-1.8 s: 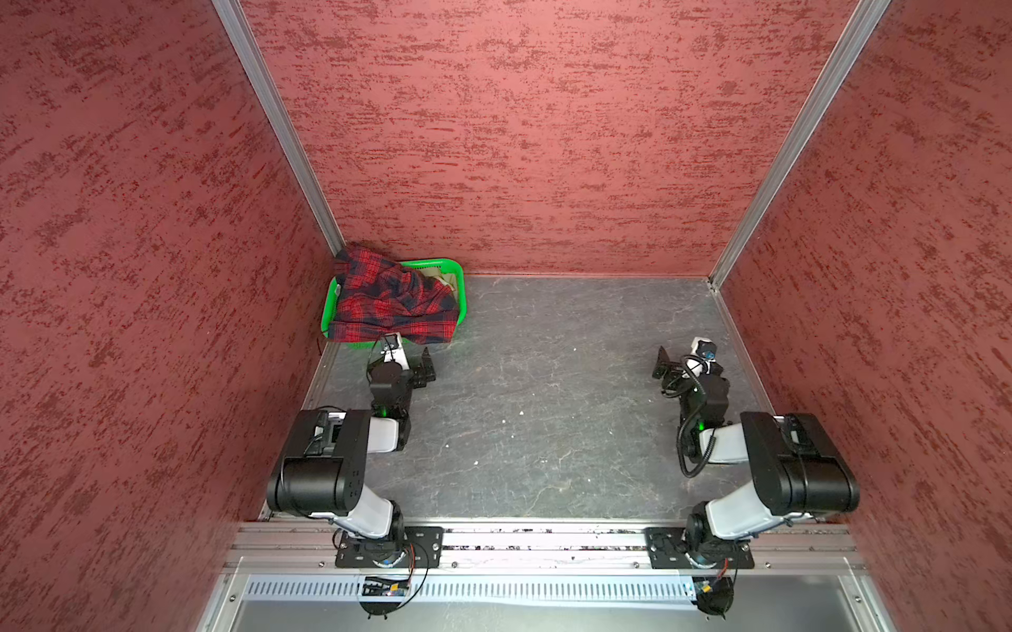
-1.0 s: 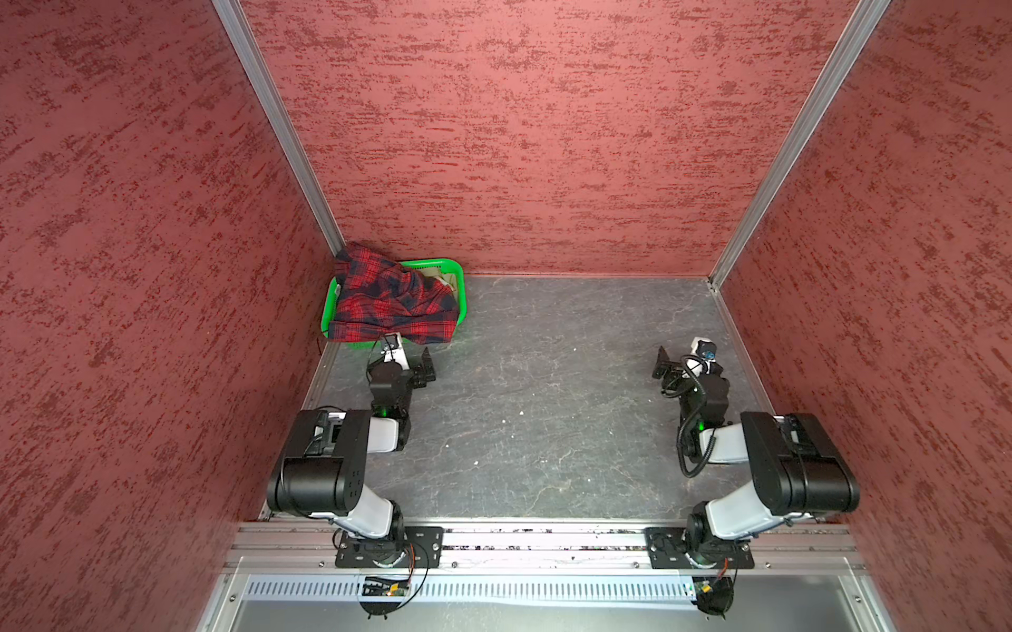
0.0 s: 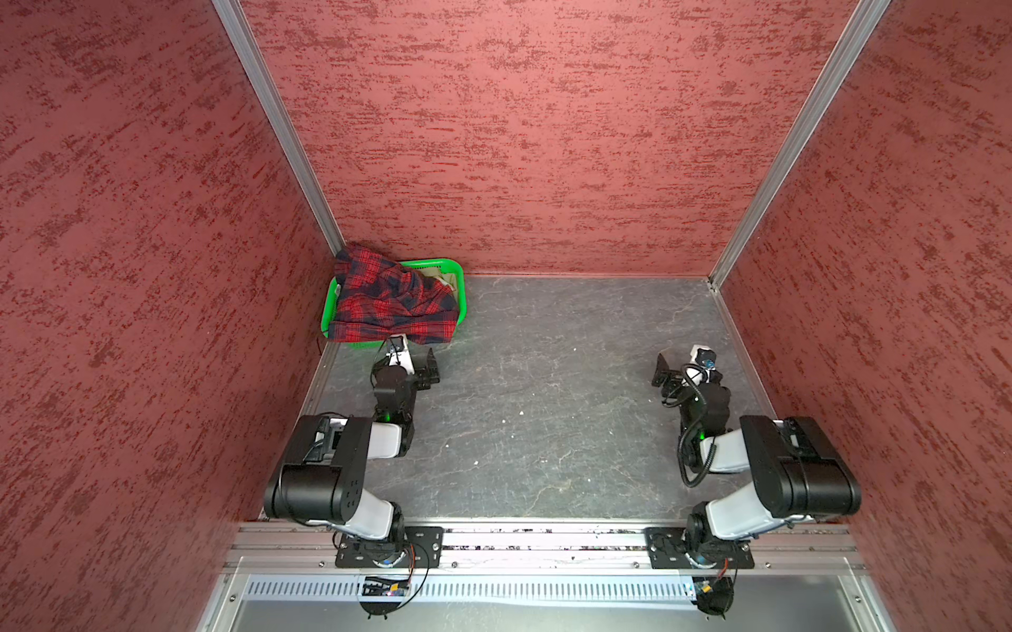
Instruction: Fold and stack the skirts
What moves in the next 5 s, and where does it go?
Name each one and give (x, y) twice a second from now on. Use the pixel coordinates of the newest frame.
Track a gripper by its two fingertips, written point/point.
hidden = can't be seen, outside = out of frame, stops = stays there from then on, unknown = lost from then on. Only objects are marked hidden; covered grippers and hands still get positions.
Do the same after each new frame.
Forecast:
red plaid skirt: (389, 300) (389, 300) (389, 300) (389, 300) (389, 300) (389, 300) (392, 298) (427, 300) (482, 306) (538, 311) (584, 337)
robot's left gripper: (392, 355)/(429, 350) (368, 338)/(410, 325) (370, 351)/(396, 331) (375, 355)/(391, 337) (378, 324)/(379, 324) (366, 330)/(380, 313) (367, 331)/(374, 323) (378, 253)/(378, 252) (444, 191)/(445, 191) (544, 183)/(544, 183) (556, 211)/(582, 210)
robot's right gripper: (662, 355)/(700, 361) (669, 330)/(710, 339) (593, 319)/(630, 316) (557, 344)/(592, 334) (554, 345)/(588, 334) (554, 345)/(589, 334) (550, 349)/(584, 338) (551, 347)/(587, 335) (535, 311)/(571, 294) (624, 272)/(668, 271) (682, 278)/(724, 292)

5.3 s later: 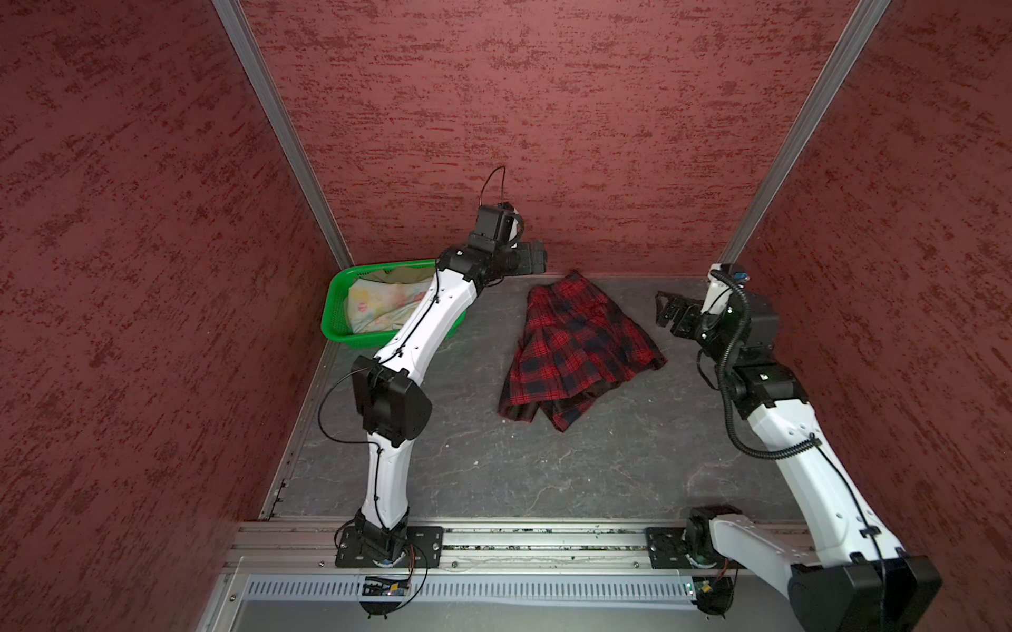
red plaid skirt: (572, 349) (572, 349) (574, 347) (600, 335) (603, 339) (581, 359) (560, 394) (563, 398) (568, 394) (588, 380) (614, 369)
robot's left gripper: (509, 259)/(546, 256) (487, 296)/(523, 292) (486, 300)/(522, 296) (469, 288)/(506, 282) (466, 281)/(502, 271) (471, 272)/(500, 256) (487, 290)/(517, 278) (495, 329)/(527, 321) (541, 333)/(541, 332) (516, 266)/(517, 266) (499, 336)/(521, 331)
robot's right gripper: (656, 295)/(695, 303) (615, 344)/(650, 347) (633, 328)/(634, 328) (657, 235)/(658, 234) (616, 224)/(616, 223) (614, 250)/(614, 250) (628, 335)/(629, 334) (627, 329)/(628, 328) (627, 323)/(628, 322) (646, 268)/(647, 268) (668, 261)/(701, 267)

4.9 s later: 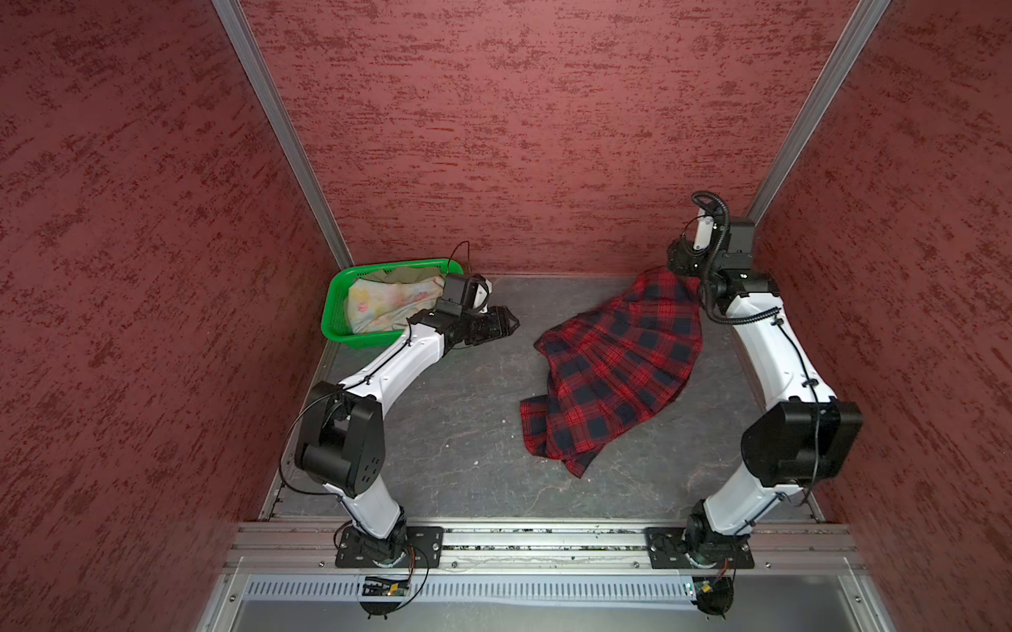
red plaid skirt: (617, 368) (606, 373) (606, 374) (602, 369) (575, 348) (573, 374) (572, 384) (572, 384) (571, 381) (572, 366) (574, 357)
robot's left gripper: (498, 329)/(519, 323) (499, 340)/(522, 336) (491, 334)/(514, 329) (483, 327)/(506, 320) (462, 316)/(485, 307) (461, 319)/(485, 310) (495, 326)/(520, 323) (542, 319)/(563, 318) (585, 329)/(585, 329) (580, 290)/(581, 290) (565, 292)/(565, 292)
robot's right gripper: (670, 247)/(698, 251) (596, 343)/(626, 341) (590, 410)/(591, 410) (600, 324)/(601, 324) (592, 217)/(592, 216) (665, 314)/(699, 320) (625, 317)/(656, 319) (616, 335)/(645, 340) (630, 333)/(658, 339) (619, 358)/(645, 366) (636, 361)/(660, 375)

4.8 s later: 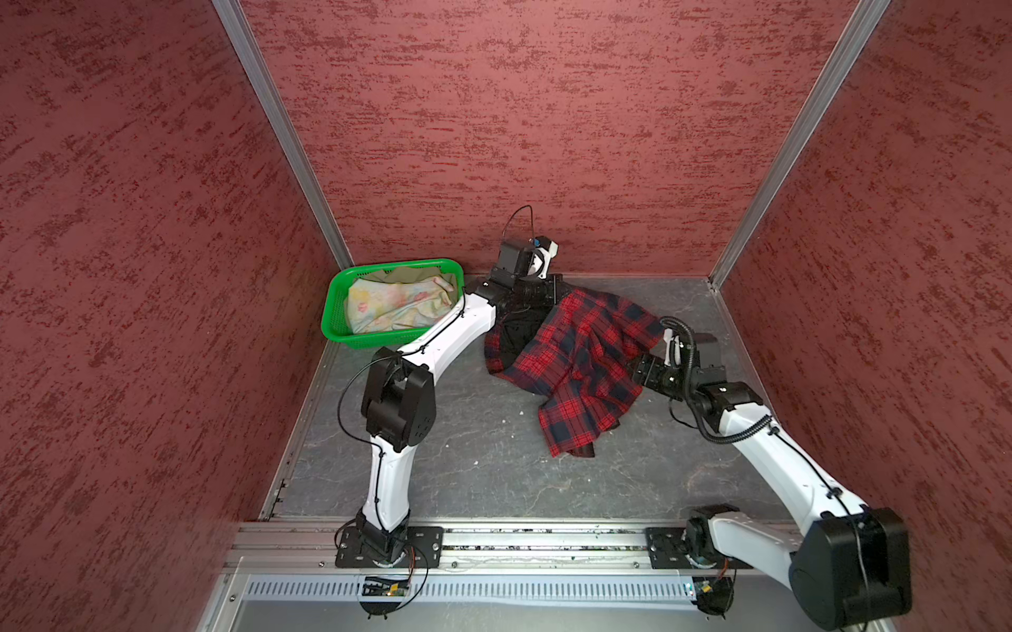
red plaid skirt: (576, 357) (572, 357) (566, 349) (574, 308) (587, 299) (594, 277) (615, 287) (587, 370) stops
robot's left gripper: (570, 289)/(570, 289) (556, 291)/(557, 291) (553, 291)/(553, 291) (512, 239)/(512, 239) (502, 219)/(502, 219) (524, 212)/(524, 212) (533, 269)/(533, 269) (503, 378)/(536, 373) (518, 410)/(550, 407) (516, 453)/(545, 445) (541, 438)/(542, 437)
robot's right gripper: (627, 364)/(654, 375) (625, 368)/(647, 383) (621, 374)/(622, 374) (688, 253)/(689, 254) (752, 221)/(753, 221) (697, 198)/(698, 198) (728, 276)/(729, 276) (674, 339)/(713, 356) (645, 367)/(680, 382) (643, 370)/(677, 385) (645, 375)/(677, 391)

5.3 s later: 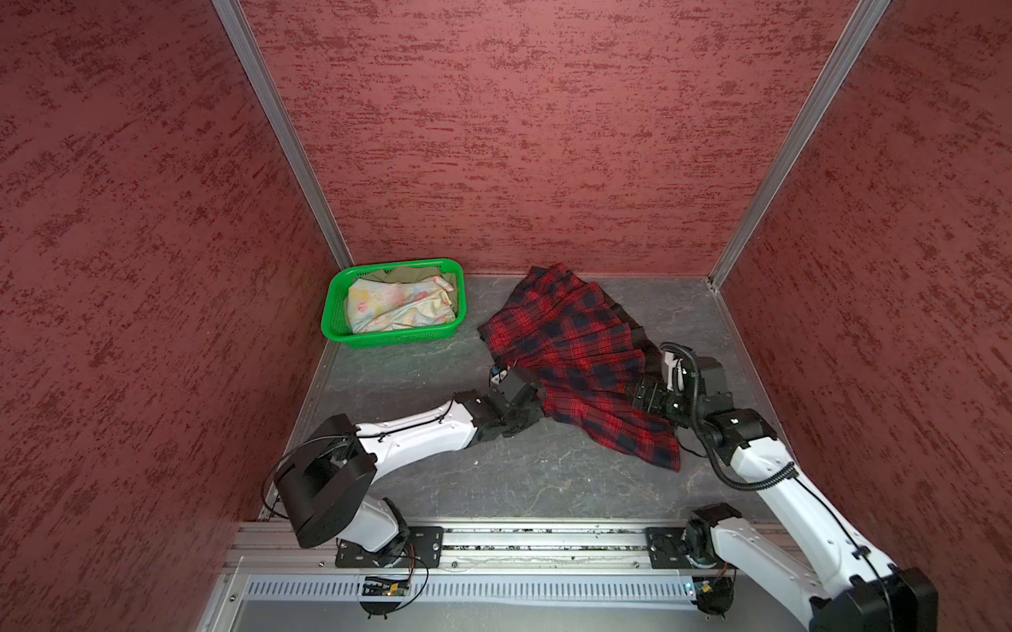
red plaid skirt: (582, 362) (577, 360) (568, 365) (547, 384) (548, 386) (547, 390) (546, 393) (549, 394) (555, 395) (564, 360) (574, 323)
robot's left gripper: (535, 410)/(536, 409) (536, 363)/(536, 362) (508, 379)/(509, 378) (485, 435)/(486, 435) (484, 443)/(485, 443) (479, 455)/(480, 455) (476, 459)/(477, 459) (481, 451)/(482, 450) (512, 472)/(513, 472) (487, 411)/(487, 411) (471, 387)/(471, 386)
robot's right gripper: (626, 388)/(658, 398) (597, 387)/(629, 382) (567, 427)/(604, 413) (579, 435)/(615, 439) (601, 456)/(634, 471) (607, 481)/(639, 501) (610, 494)/(632, 512) (622, 471)/(623, 472) (679, 409)/(680, 409) (629, 315)/(630, 316) (571, 297)/(572, 298)

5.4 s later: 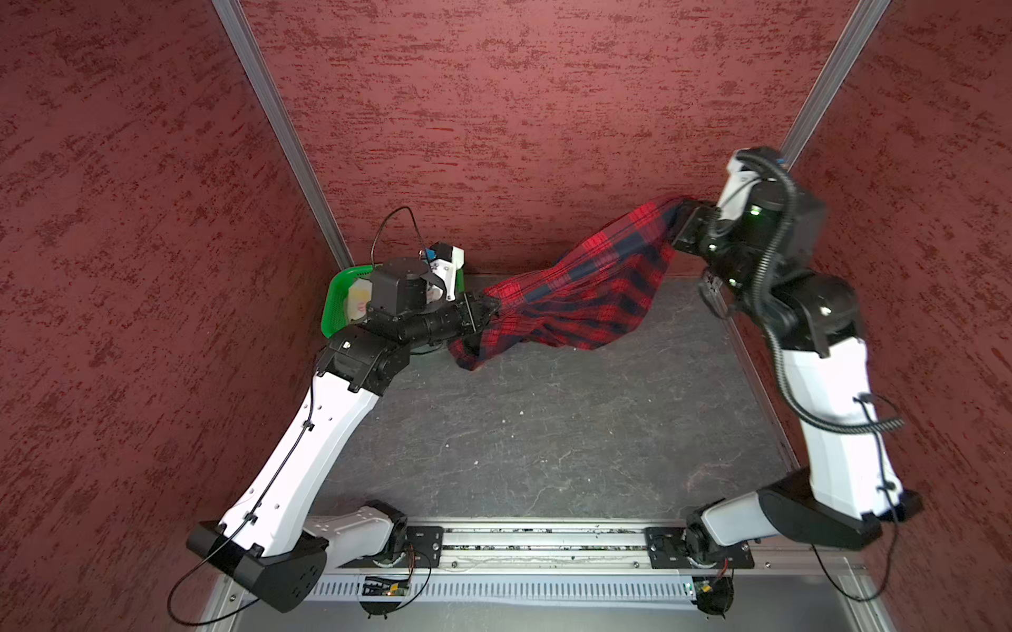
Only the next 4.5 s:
red plaid skirt: (582, 291) (578, 316) (575, 342) (572, 362) (573, 362) (575, 361) (576, 361) (576, 359) (572, 340) (569, 311)
robot's left gripper: (496, 303)/(497, 303) (519, 296)/(519, 296) (497, 310)/(499, 309) (484, 322)/(504, 305) (509, 324)/(523, 312) (511, 313)/(524, 302) (522, 306)/(532, 296) (536, 290)/(538, 289) (527, 267)/(527, 266) (528, 247)/(529, 247)
robot's right gripper: (688, 204)/(689, 204) (766, 206)/(767, 206) (643, 237)/(643, 237) (617, 261)/(618, 261) (614, 266)/(615, 266) (612, 257)/(613, 257) (609, 250)/(610, 250) (610, 247)/(610, 247) (638, 241)/(638, 241) (696, 227)/(697, 227)

